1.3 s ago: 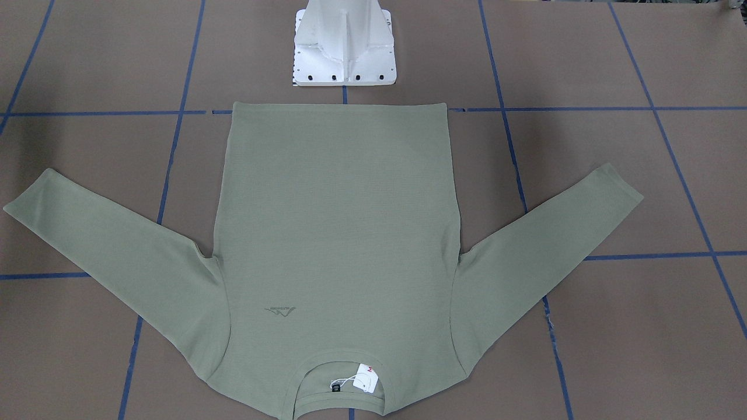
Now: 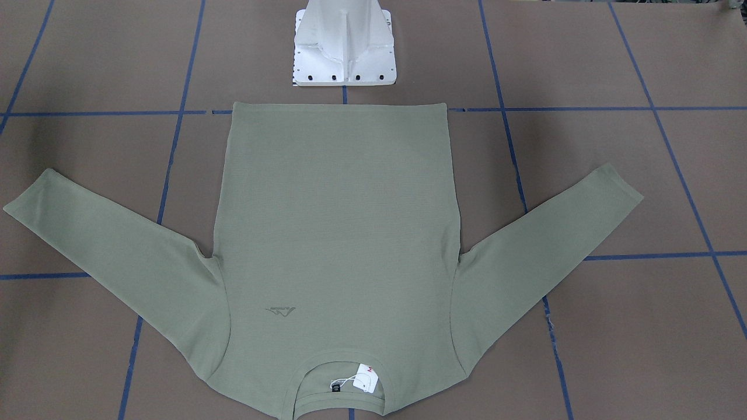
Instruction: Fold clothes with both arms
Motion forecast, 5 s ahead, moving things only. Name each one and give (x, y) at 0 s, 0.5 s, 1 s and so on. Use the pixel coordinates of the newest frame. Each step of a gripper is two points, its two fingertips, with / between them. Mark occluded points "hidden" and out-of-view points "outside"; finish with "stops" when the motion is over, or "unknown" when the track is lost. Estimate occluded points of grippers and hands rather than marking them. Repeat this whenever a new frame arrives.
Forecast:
robot's right gripper: outside outside (1, 176)/outside (3, 199)/outside (12, 204)/outside (22, 203)/outside (25, 203)/outside (26, 203)/outside (18, 206)/(9, 207) (18, 207)/(17, 207) (42, 200)/(40, 200)

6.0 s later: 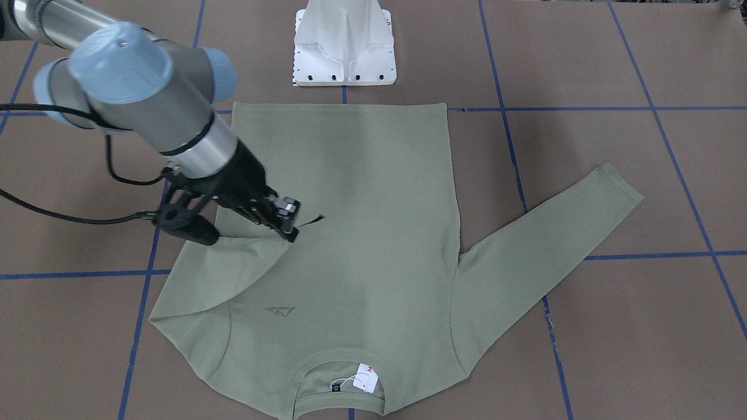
robot's left gripper: outside outside outside outside/(738, 169) (713, 195)/(676, 184) (682, 204)/(650, 196) (664, 202)/(636, 196) (651, 200)/(626, 195) (643, 198)/(623, 194) stops
robot's right gripper: (285, 237)/(284, 237) (423, 248)/(422, 248) (456, 252)/(453, 252) (487, 256)/(458, 251) (478, 235)/(430, 227) (331, 215)/(293, 208) (276, 198)/(241, 193) stops

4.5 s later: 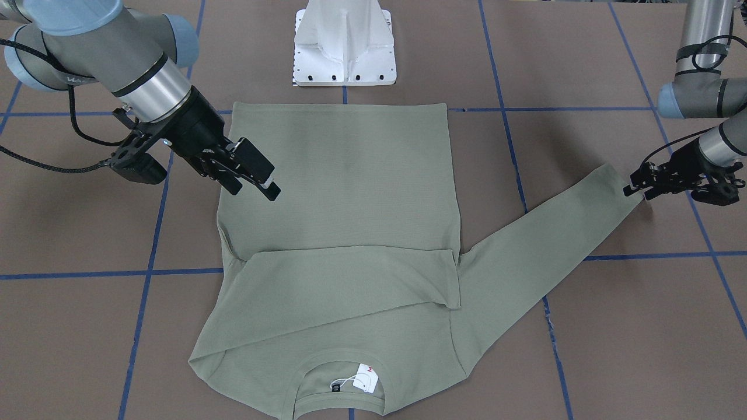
green long-sleeve shirt: (356, 262) (356, 262) (356, 262) (356, 262) (356, 262) (356, 262) (356, 262) (354, 263) (352, 264) (345, 264) (339, 265)
robot's left gripper: (644, 198)/(624, 194) (643, 198)/(625, 194) (636, 197)/(630, 196) (641, 197)/(627, 194) (643, 197)/(627, 194) (641, 197)/(628, 195) (632, 196)/(631, 195) (608, 191)/(607, 191) (530, 195)/(529, 195) (409, 206)/(408, 206) (273, 243)/(271, 243)
robot's right gripper: (275, 197)/(240, 192) (277, 196)/(242, 191) (279, 195)/(243, 191) (280, 194)/(244, 190) (280, 194)/(245, 190) (278, 194)/(243, 189) (276, 194)/(242, 190) (250, 201)/(216, 196) (182, 216)/(147, 212) (95, 204)/(59, 202) (53, 194)/(17, 192)

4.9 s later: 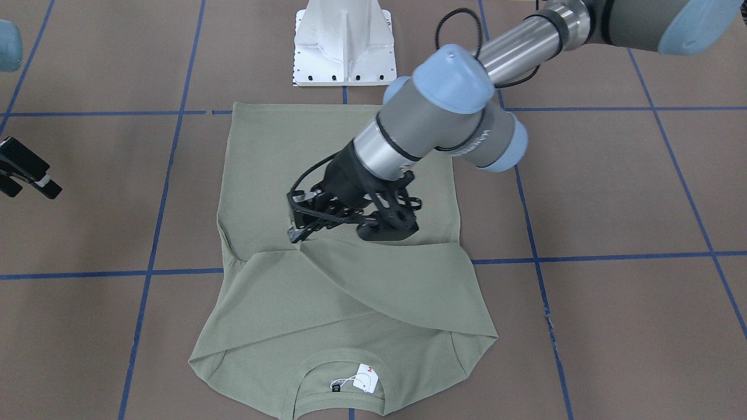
robot's left gripper: (297, 237)/(296, 237) (228, 250)/(226, 250) (223, 242)/(212, 243) (250, 208)/(206, 204) (338, 165)/(302, 159) (428, 142)/(395, 132) (463, 143)/(431, 134) stops
robot's right gripper: (58, 195)/(21, 193) (40, 192)/(5, 190) (37, 190)/(2, 187) (67, 181)/(33, 179) (163, 162)/(129, 158) (233, 140)/(202, 135) (258, 119)/(230, 113) (256, 112)/(231, 103) (254, 107)/(230, 97) (252, 108)/(230, 99) (246, 108)/(233, 103)

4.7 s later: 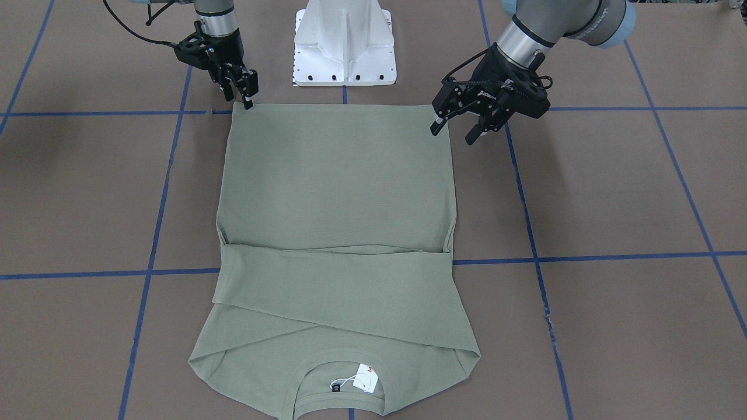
green long-sleeve shirt: (337, 264) (337, 263) (337, 263) (337, 263) (337, 262) (337, 262) (337, 262) (337, 262) (336, 259) (334, 252) (334, 246)
robot's left gripper: (466, 143)/(433, 134) (466, 143)/(434, 134) (464, 142)/(434, 136) (459, 127)/(429, 127) (457, 109)/(430, 112) (456, 109)/(431, 113) (452, 107)/(431, 111) (450, 108)/(432, 111) (439, 106)/(438, 106) (427, 84)/(426, 84) (423, 67)/(423, 67)
robot's right gripper: (250, 108)/(231, 100) (242, 107)/(236, 104) (240, 101)/(239, 101) (235, 94)/(235, 94) (235, 93)/(234, 93) (235, 94)/(234, 94) (235, 94)/(235, 93) (235, 93)/(235, 93) (236, 93)/(236, 93) (235, 84)/(235, 84) (232, 73)/(232, 73)

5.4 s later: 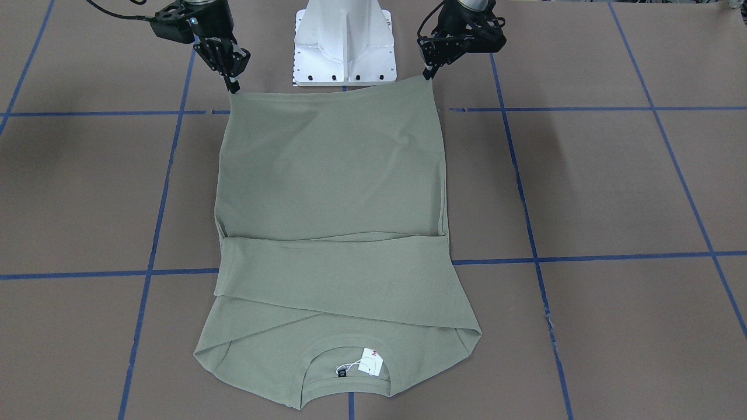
green long-sleeve shirt: (334, 246) (335, 268) (336, 285) (337, 290) (338, 294) stops
robot's left gripper: (427, 80)/(426, 80) (441, 145)/(441, 145) (478, 203)/(477, 203) (475, 259)/(474, 259) (474, 300)/(473, 300) (481, 308)/(480, 309) (485, 311)/(484, 311) (482, 312)/(480, 312) (488, 313)/(480, 314) (498, 308)/(490, 309) (501, 292)/(492, 293)
robot's right gripper: (235, 93)/(235, 93) (230, 151)/(230, 151) (203, 224)/(203, 223) (198, 288)/(198, 288) (205, 326)/(205, 325) (196, 340)/(195, 340) (196, 340)/(195, 339) (197, 339)/(197, 339) (203, 342)/(194, 336) (213, 324)/(191, 313) (204, 253)/(180, 241)

